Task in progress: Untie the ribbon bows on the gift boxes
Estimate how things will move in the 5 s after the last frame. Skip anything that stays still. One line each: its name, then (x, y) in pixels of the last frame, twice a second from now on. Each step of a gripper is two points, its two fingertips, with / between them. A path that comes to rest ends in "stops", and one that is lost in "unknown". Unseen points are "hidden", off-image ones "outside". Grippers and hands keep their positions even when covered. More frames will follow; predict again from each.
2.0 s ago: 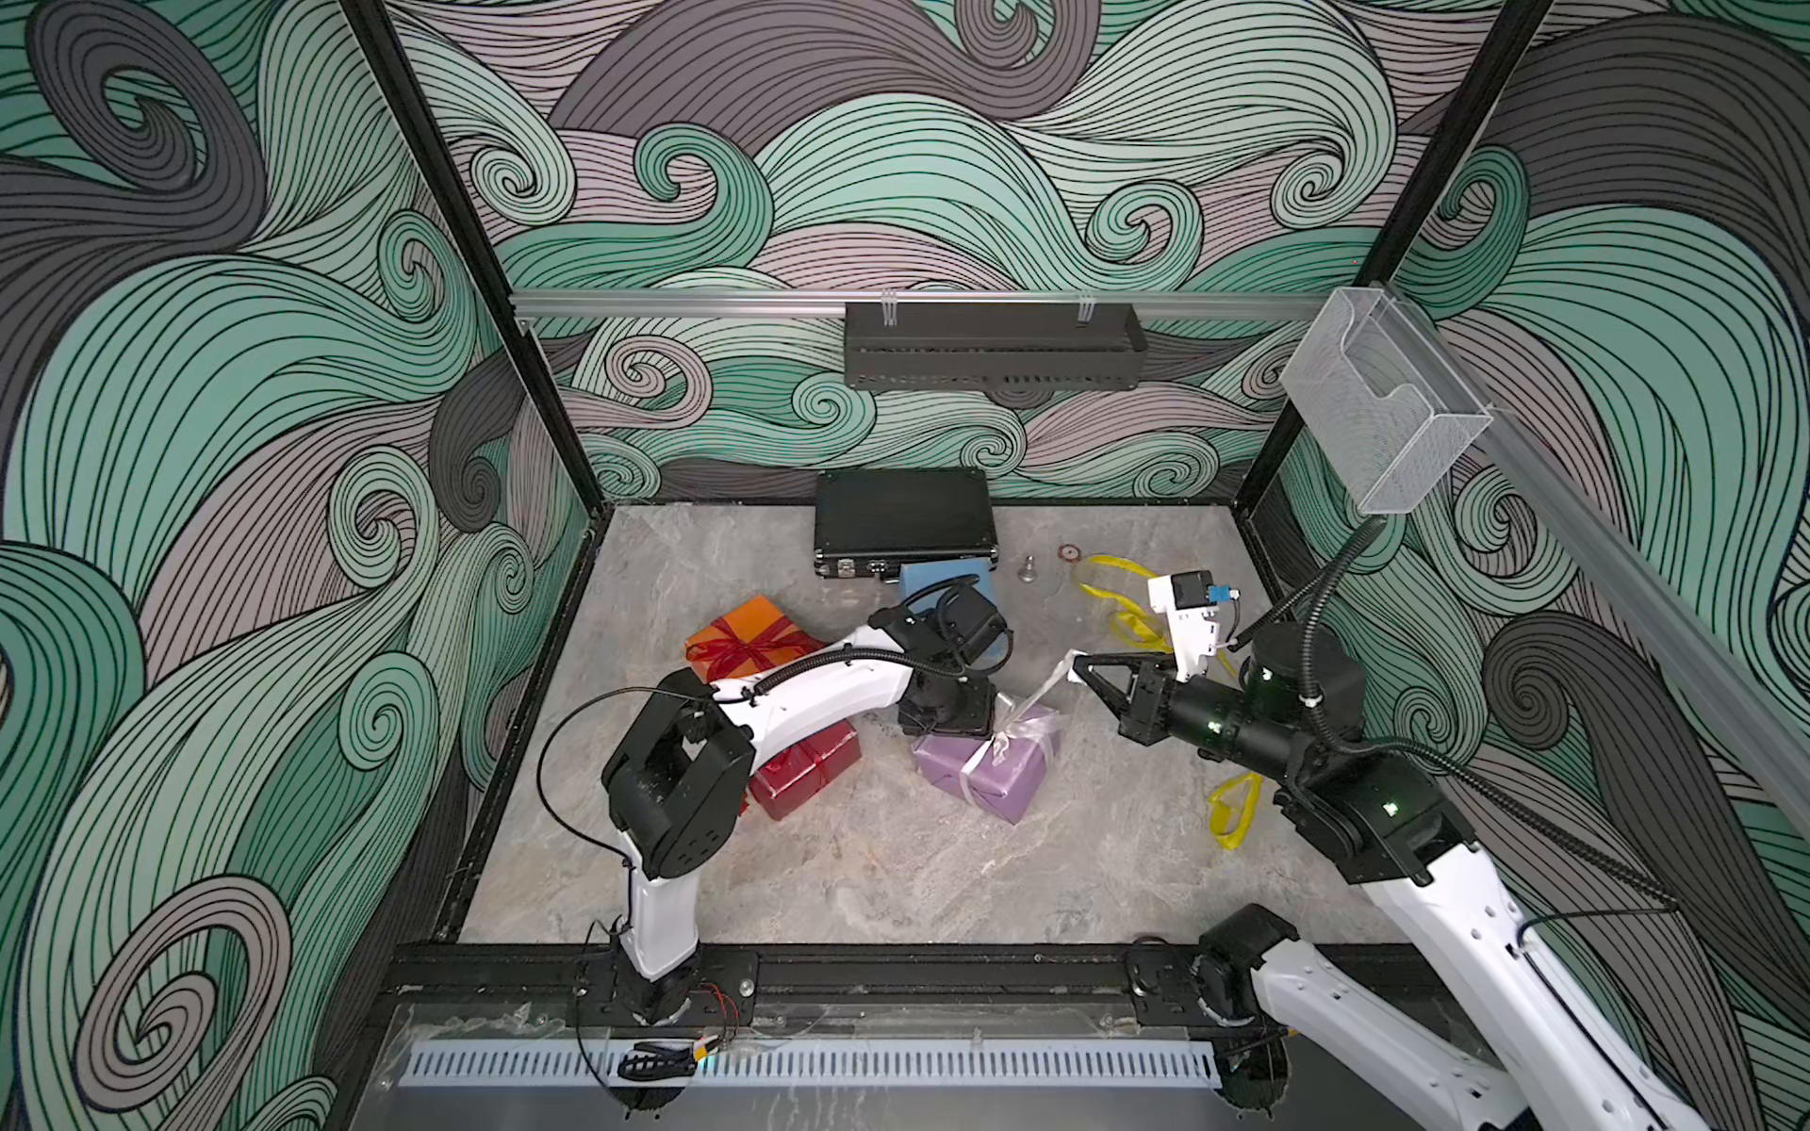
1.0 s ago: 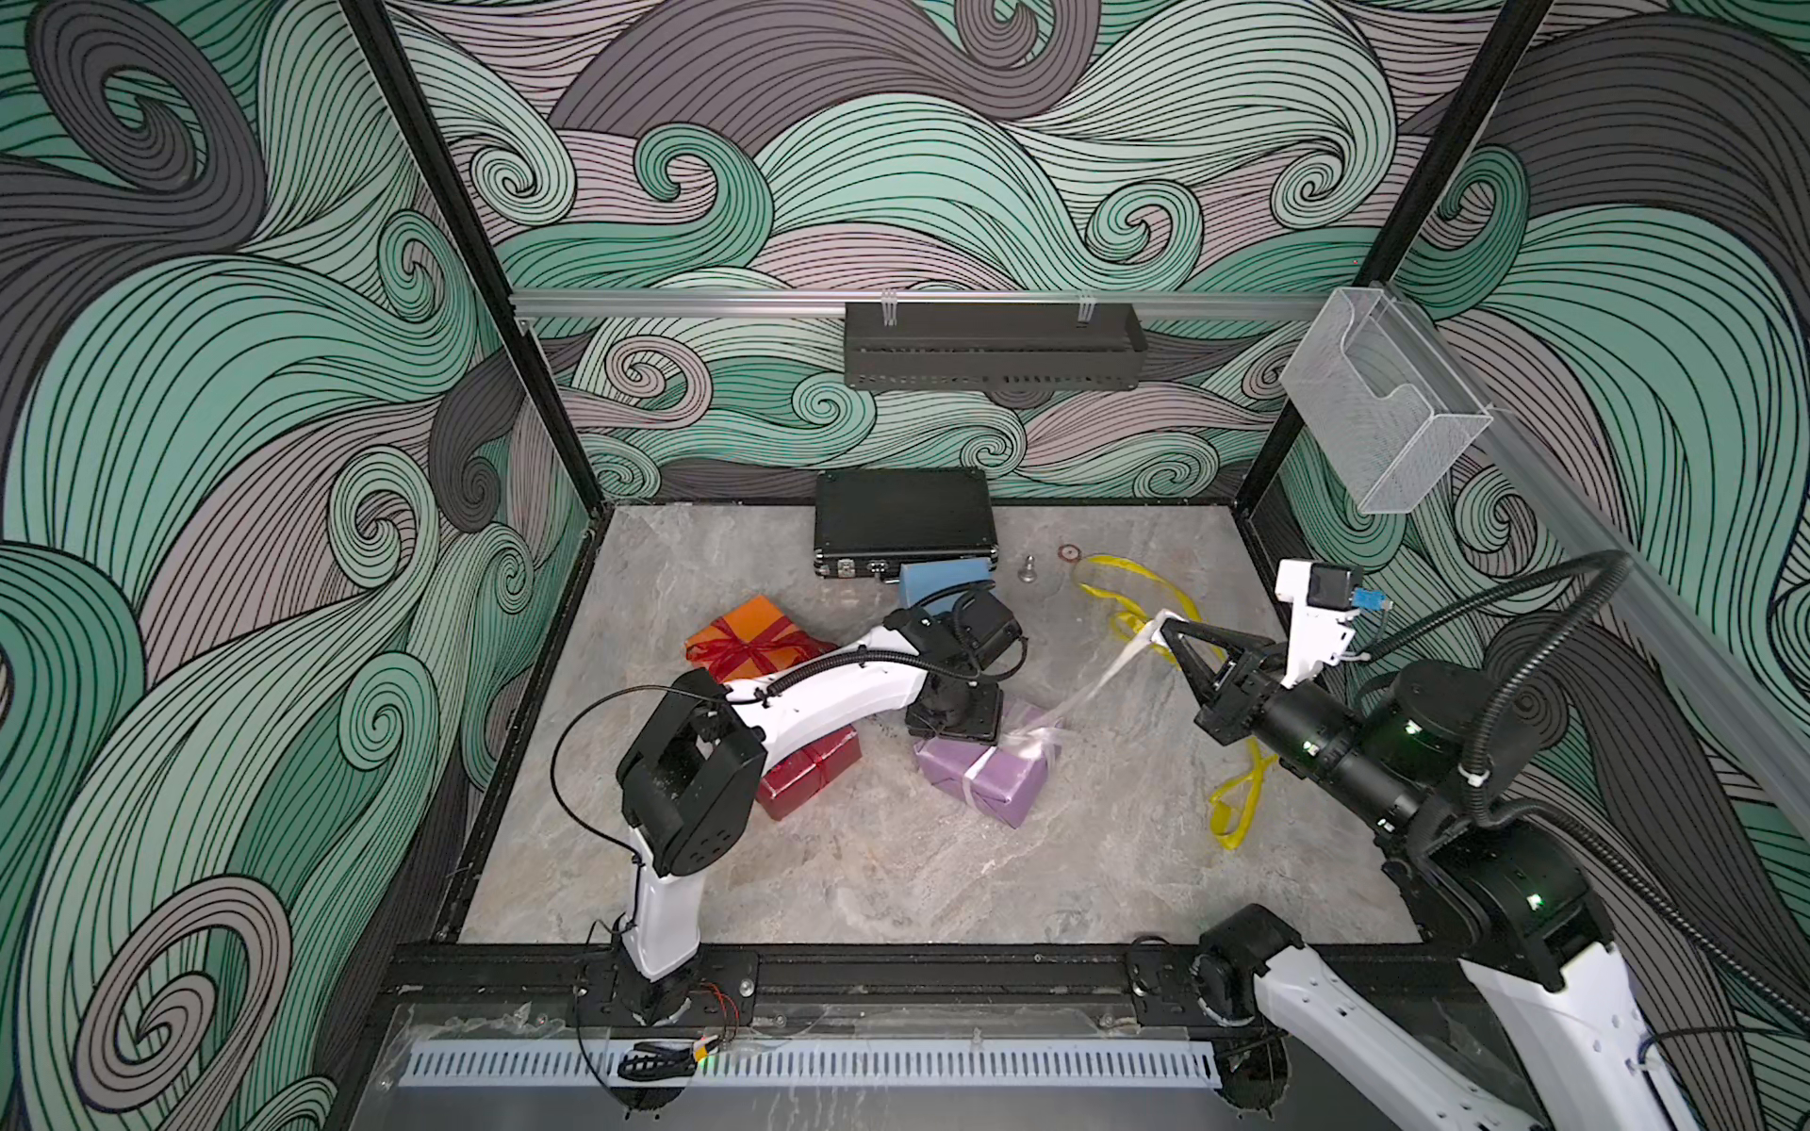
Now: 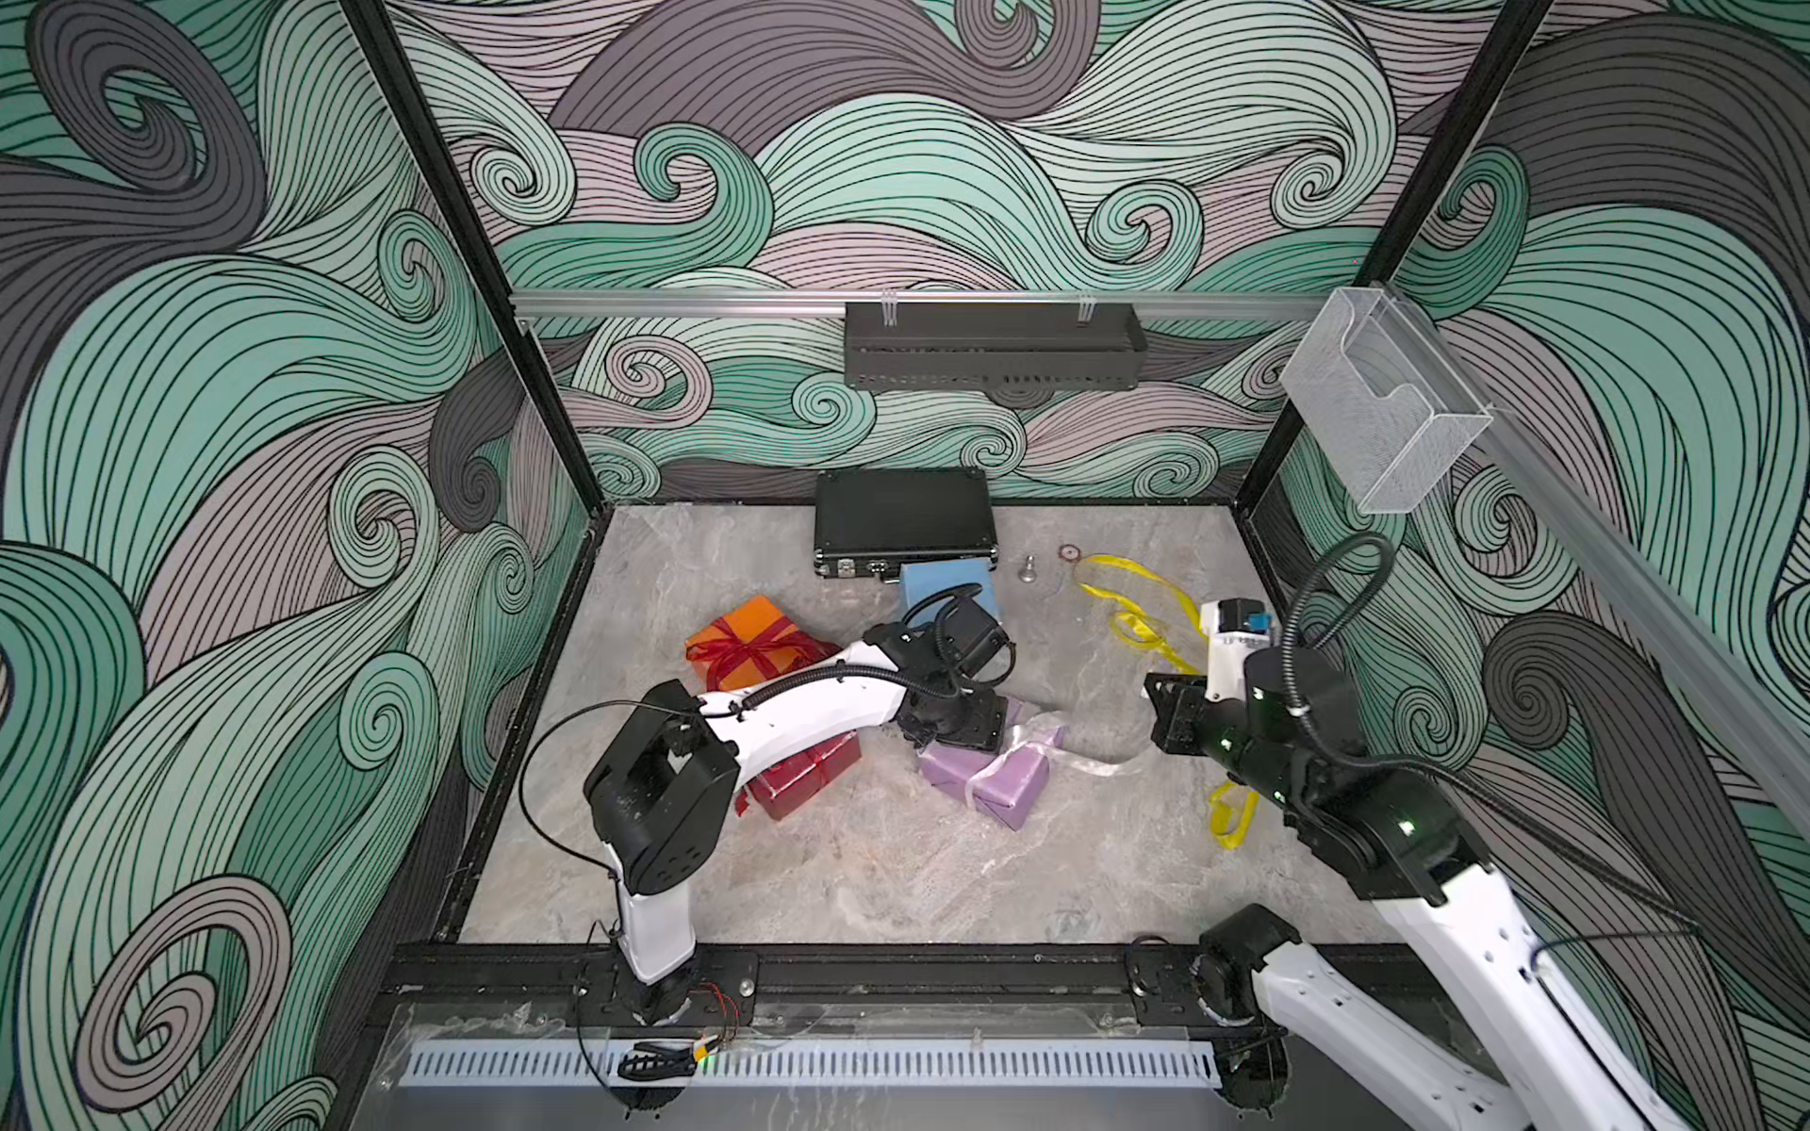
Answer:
robot's left gripper: (947, 734)/(1001, 743) (959, 742)/(1014, 752) (913, 687)/(977, 700) (863, 671)/(932, 675) (856, 666)/(925, 667) (852, 663)/(920, 661) (851, 663)/(919, 659) stops
robot's right gripper: (1148, 679)/(1153, 680) (1120, 723)/(1176, 740) (1110, 716)/(1144, 736) (1017, 782)/(1051, 776) (995, 783)/(1028, 773) (1017, 761)/(1054, 752) (1006, 771)/(1014, 769) (990, 737)/(997, 735) (993, 743)/(1034, 738) (1005, 779)/(1012, 778) (952, 767)/(958, 764)

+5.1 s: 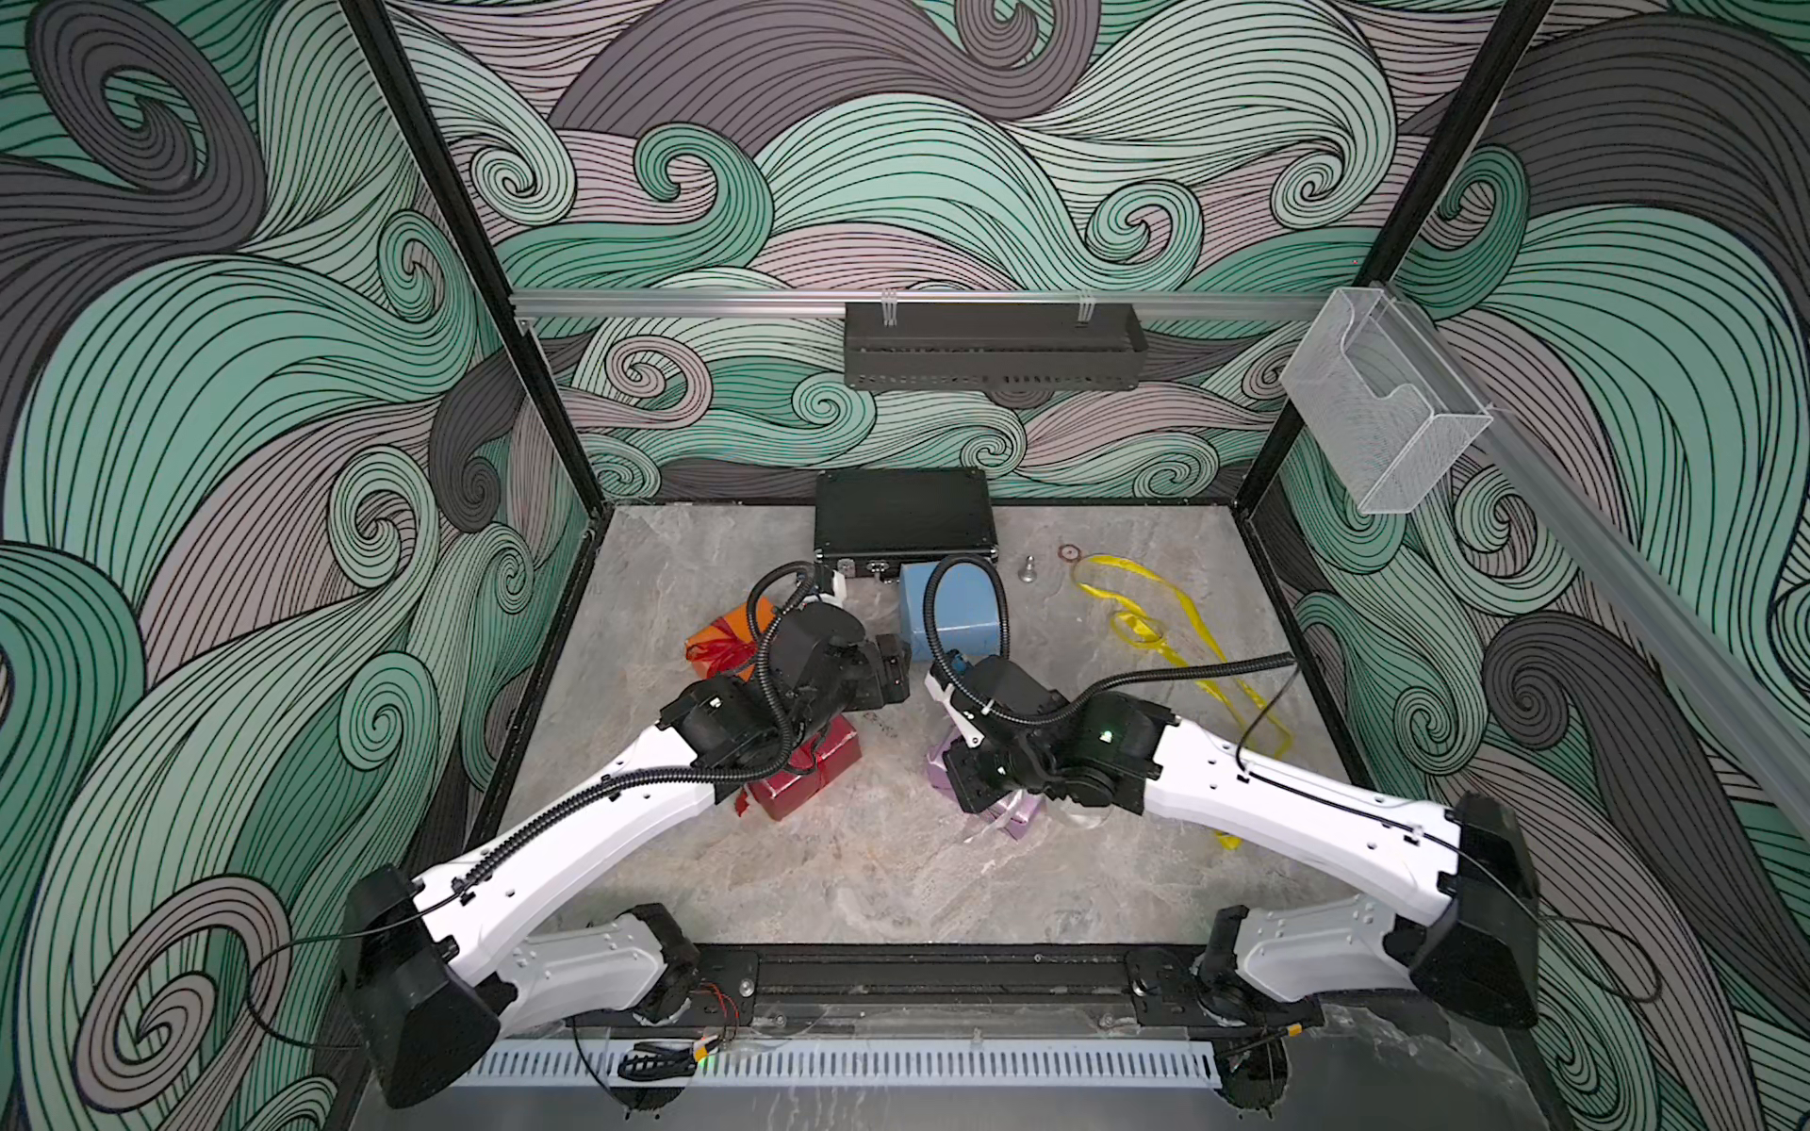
purple gift box: (993, 761) (993, 761) (985, 761) (977, 761) (985, 765) hidden hidden (975, 757) (953, 741) stops
white ribbon: (1018, 778) (1024, 775) (1018, 775) (1011, 779) (1014, 790) (1027, 797) (1026, 797) (1012, 789) (981, 769) (963, 787) (954, 795)
robot's left gripper: (838, 657)/(906, 649) (837, 658)/(905, 648) (846, 667)/(912, 659) (850, 670)/(916, 662) (955, 719)/(1010, 739) (978, 798)/(1026, 834) (990, 790)/(992, 792) (962, 737)/(964, 739) (843, 710)/(862, 713) (823, 699)/(874, 701) (783, 690)/(841, 691)
robot's right gripper: (948, 765)/(951, 763) (1043, 734)/(1074, 731) (1030, 778)/(1051, 775) (1010, 777)/(1011, 777) (1022, 729)/(1042, 731) (1081, 733)/(1104, 741) (1079, 739)/(1100, 746) (1061, 738)/(1085, 746) (1015, 736)/(1044, 739) (981, 743)/(1011, 738) (954, 730)/(980, 722)

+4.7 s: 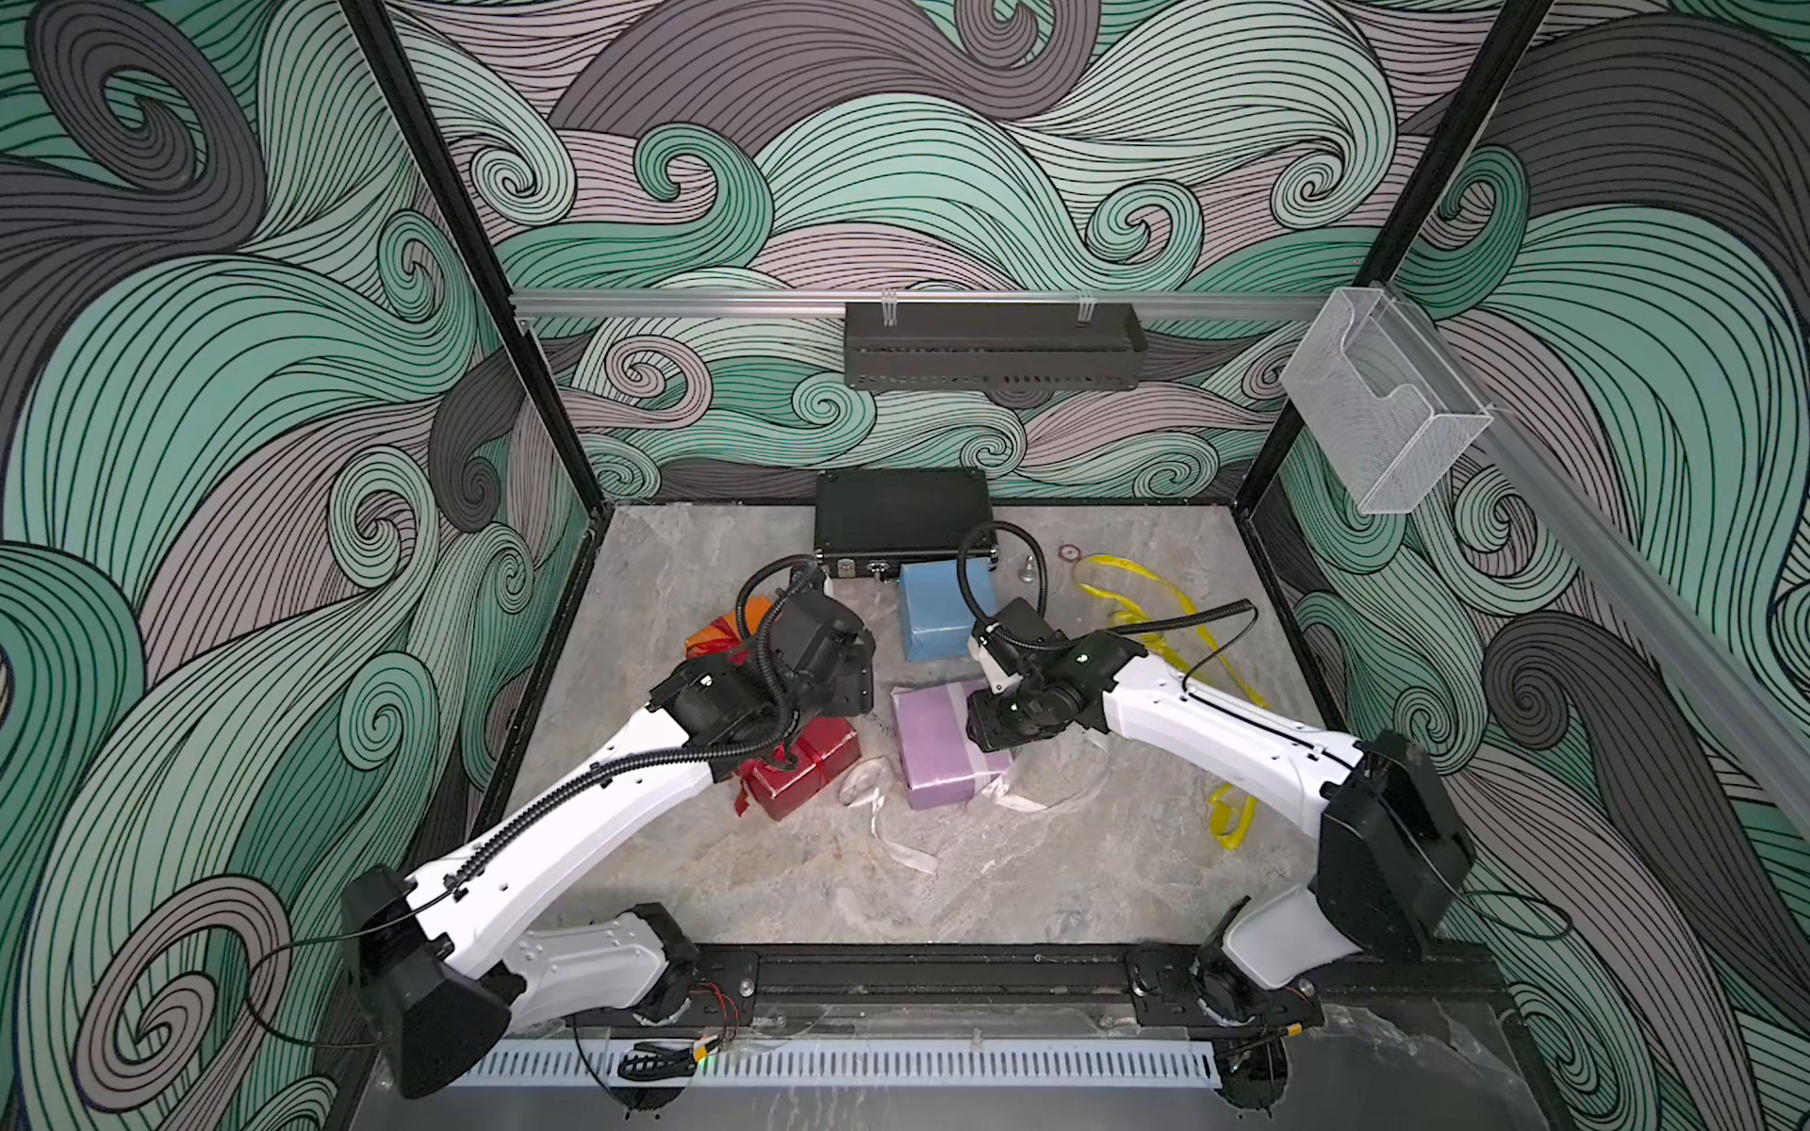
white ribbon: (956, 795) (953, 795) (953, 800) (1015, 713) (1078, 625) (1140, 537) (1281, 481) (1423, 426) (1466, 448) (1329, 541) (1201, 632)
robot's left gripper: (810, 667)/(868, 667) (774, 685)/(834, 685) (773, 681)/(833, 680) (772, 680)/(833, 679) (770, 680)/(830, 679) (769, 678)/(829, 677) (772, 677)/(831, 676) (777, 681)/(835, 681) (787, 685)/(845, 685) stops
robot's right gripper: (970, 733)/(999, 727) (951, 726)/(971, 719) (959, 723)/(964, 721) (971, 634)/(972, 634) (1057, 484)/(1058, 484) (1309, 313)/(1311, 313) (1522, 223)/(1525, 224) (1768, 116)/(1772, 117) outside (1497, 205)/(1500, 205) (1231, 388)/(1232, 388)

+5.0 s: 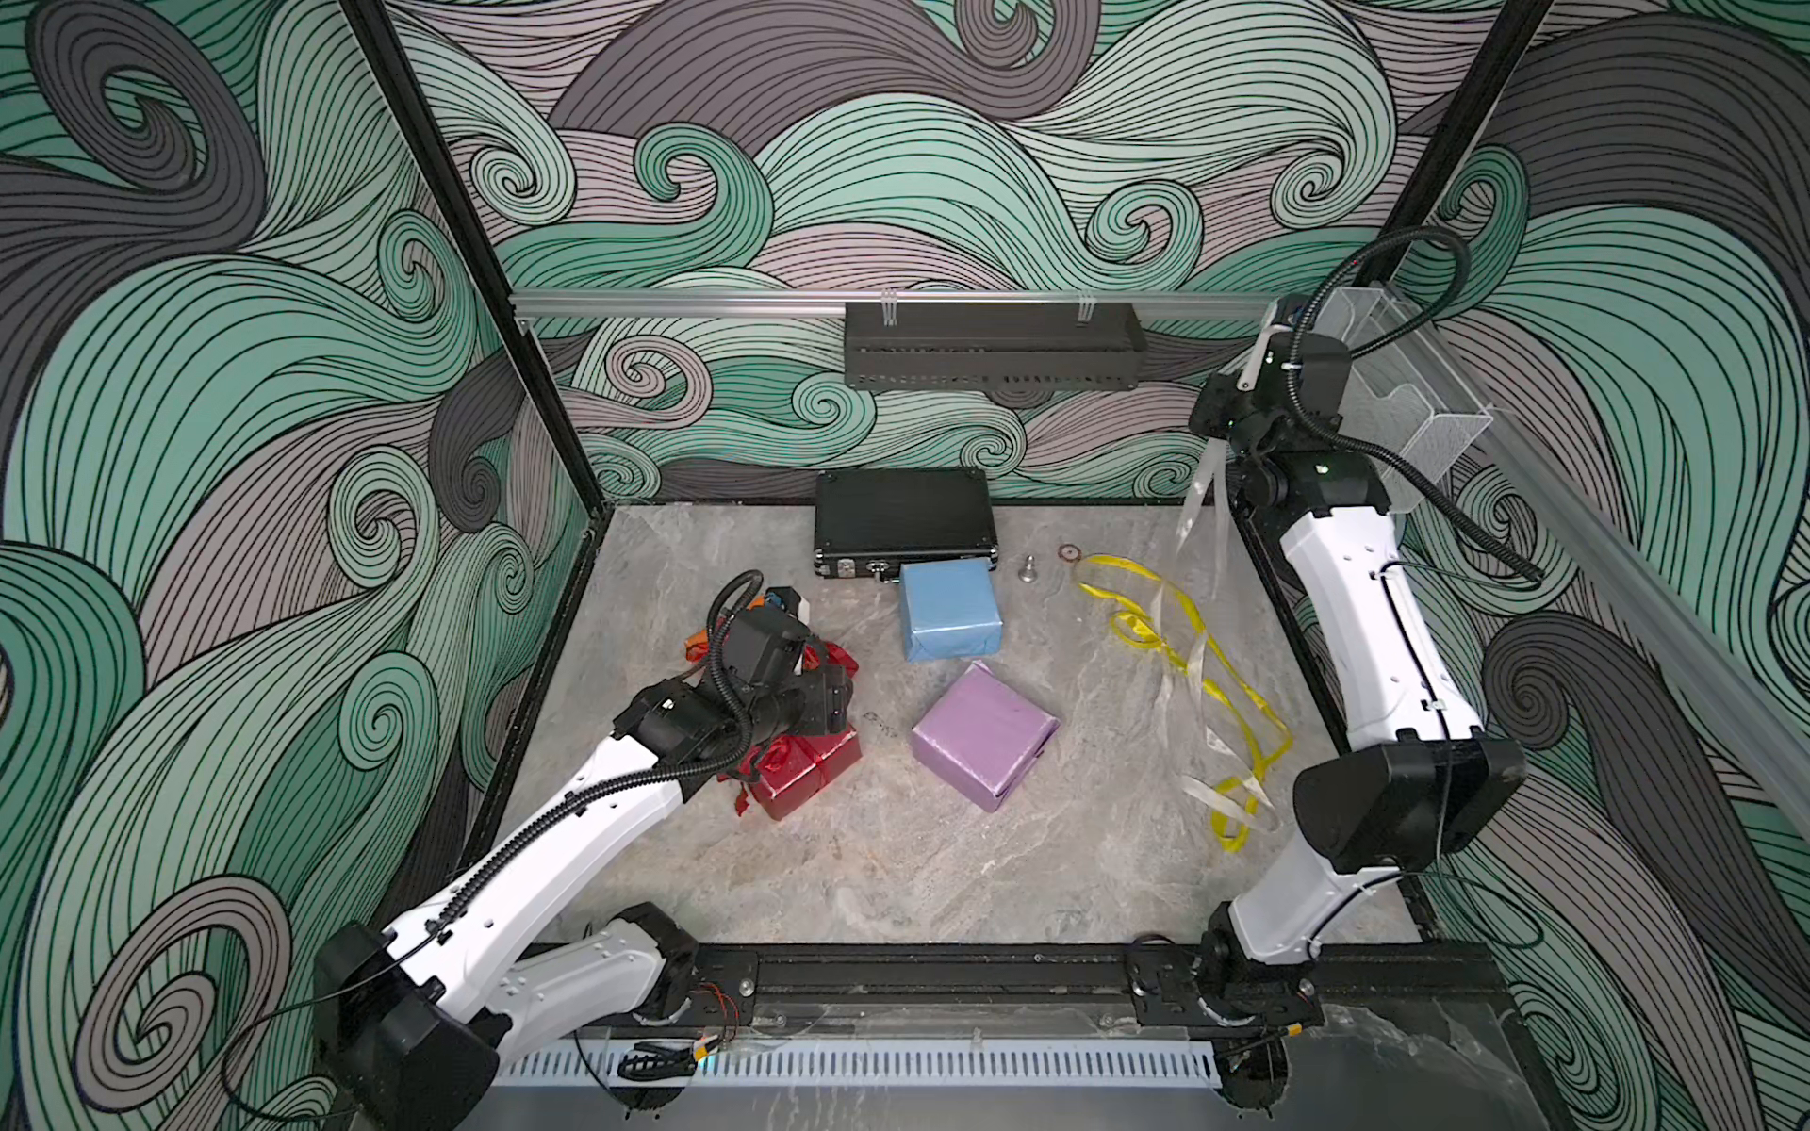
white ribbon: (1202, 628) (1183, 691) stops
red gift box: (795, 755) (795, 755) (795, 755) (795, 755) (795, 755) (795, 755) (806, 760) (822, 768) (842, 774) (858, 778) (865, 779)
red ribbon: (769, 746) (769, 746) (769, 746) (769, 746) (769, 746) (769, 746) (787, 754) (811, 763) (838, 772) (858, 778) (865, 778)
robot's left gripper: (790, 687)/(848, 687) (790, 689)/(849, 689) (764, 677)/(838, 676) (723, 669)/(804, 662) (705, 691)/(783, 682) (713, 699)/(778, 686) (722, 720)/(781, 697) (751, 735)/(806, 705) (799, 786)/(854, 755) (808, 779)/(863, 748) (818, 799)/(874, 771)
robot's right gripper: (1235, 379)/(1237, 379) (1180, 527)/(1181, 527) (1196, 595)/(1221, 653) (1032, 627)/(1069, 633) (855, 844)/(885, 801) (877, 829)/(907, 795) (876, 824)/(908, 789) (897, 794)/(932, 767) (954, 793)/(997, 772) (991, 825)/(1041, 811) (981, 762)/(1029, 747)

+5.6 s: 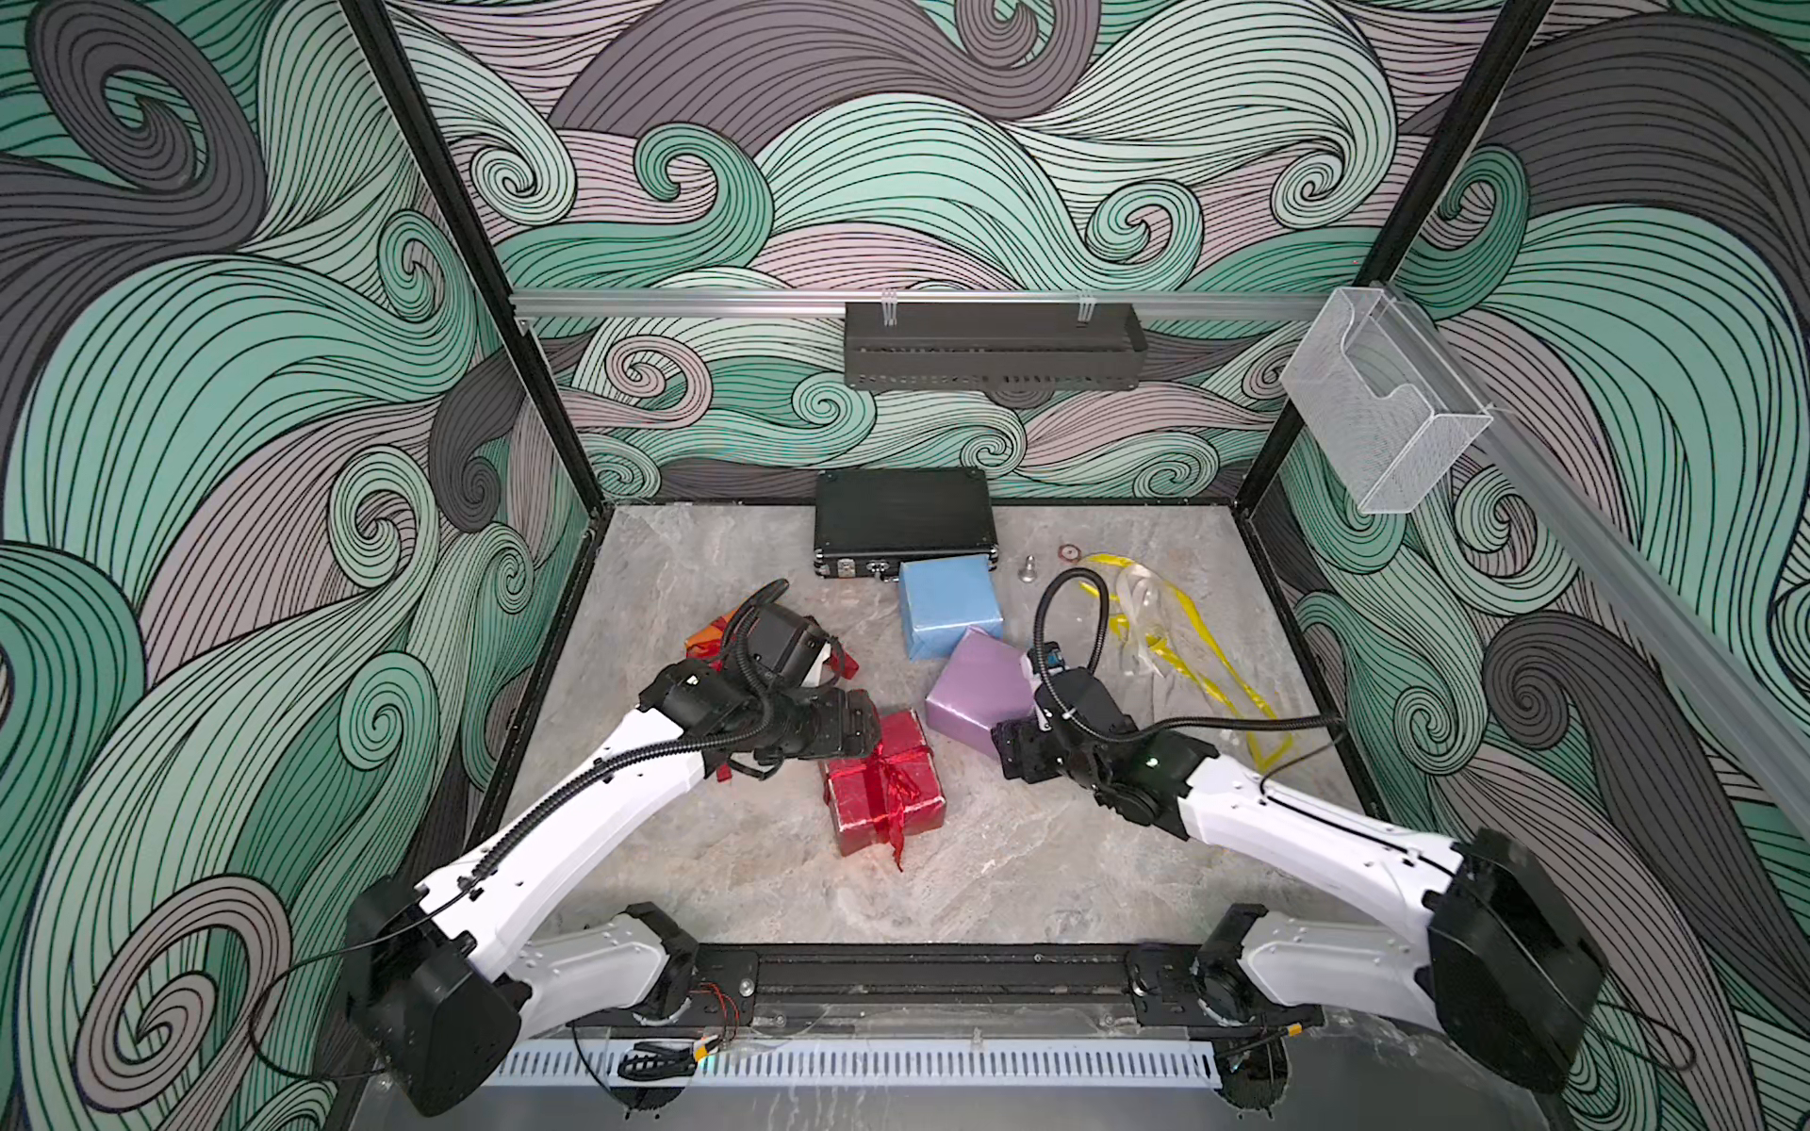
robot's left gripper: (814, 742)/(878, 734) (854, 807)/(897, 821) (886, 803)/(926, 820) (877, 789)/(927, 813) (892, 798)/(927, 814) (891, 811)/(912, 820) (902, 813)/(904, 813) (902, 804)/(905, 805) (887, 781)/(889, 782) (865, 742)/(867, 743) (830, 703)/(832, 703)
robot's right gripper: (994, 734)/(1048, 721) (985, 729)/(1020, 721) (980, 729)/(1010, 722) (979, 730)/(1010, 722) (979, 730)/(1009, 723) (980, 730)/(1008, 723) (980, 730)/(1008, 723) (962, 743)/(989, 733) (937, 763)/(961, 751) (906, 789)/(925, 778) (905, 787)/(922, 778)

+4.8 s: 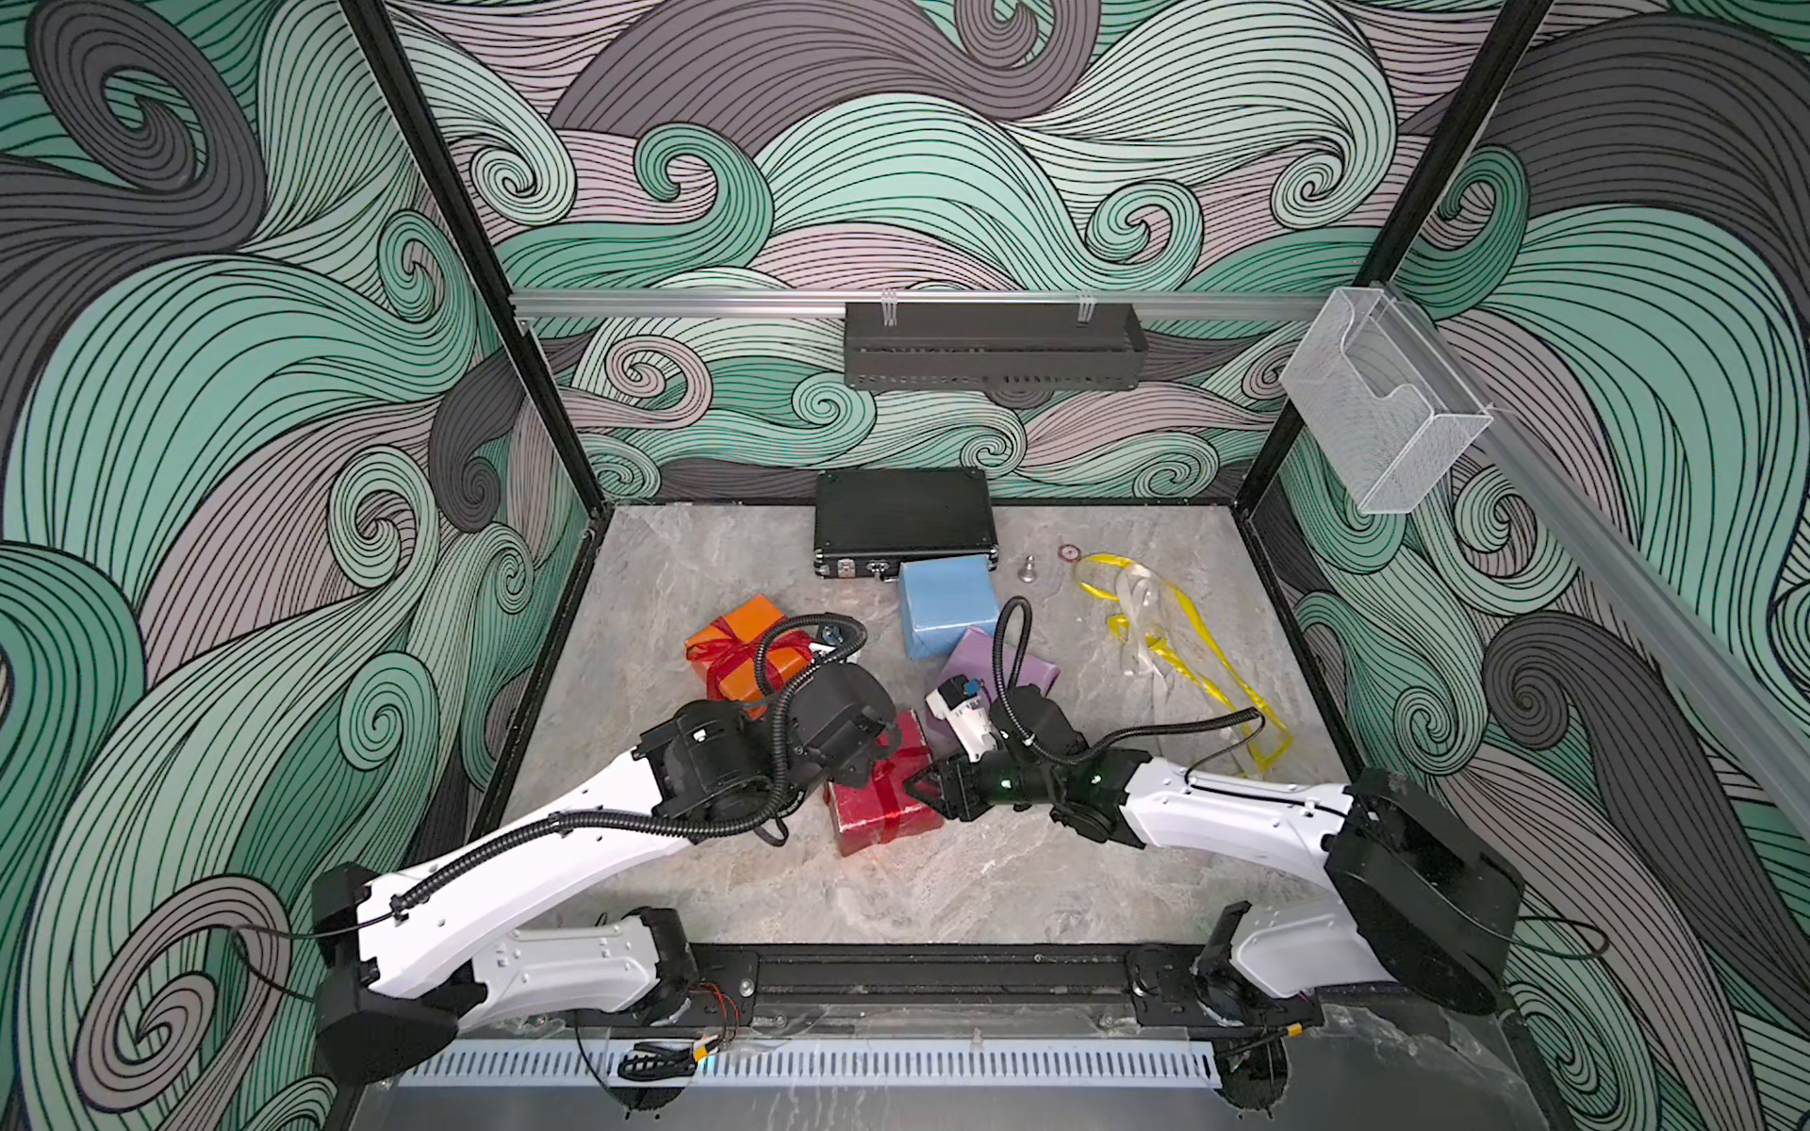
robot's left gripper: (846, 715)/(848, 716) (810, 676)/(813, 676) (787, 632)/(790, 632) (766, 598)/(768, 598) (712, 613)/(780, 593) (747, 707)/(812, 691) (717, 730)/(787, 717) (703, 723)/(776, 709) (702, 722)/(775, 708) (702, 722)/(775, 707) (725, 722)/(793, 710)
robot's right gripper: (905, 787)/(922, 778) (906, 786)/(922, 778) (905, 785)/(921, 777) (905, 785)/(920, 777) (905, 785)/(920, 777) (930, 770)/(950, 759) (910, 786)/(926, 764) (892, 775)/(907, 749) (913, 756)/(914, 755) (946, 707)/(947, 707) (998, 710)/(999, 710)

